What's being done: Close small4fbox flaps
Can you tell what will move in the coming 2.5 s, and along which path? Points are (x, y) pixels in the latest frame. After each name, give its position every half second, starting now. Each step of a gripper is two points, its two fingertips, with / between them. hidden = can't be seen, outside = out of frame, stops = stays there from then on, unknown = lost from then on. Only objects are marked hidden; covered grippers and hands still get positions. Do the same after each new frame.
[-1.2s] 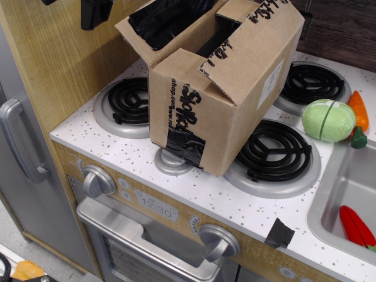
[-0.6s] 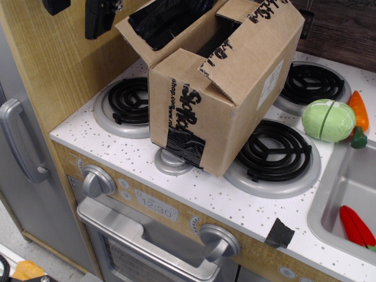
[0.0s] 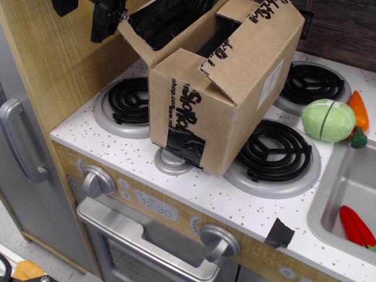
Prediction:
cardboard box with flaps: (214, 78) (215, 77) (216, 77) (218, 78) (220, 80) (221, 81)
black robot gripper: (62, 14)/(96, 41) (73, 10)/(110, 32) (85, 5)/(124, 23) (103, 6)/(144, 20) (120, 32)/(161, 44) (131, 53)/(170, 63)

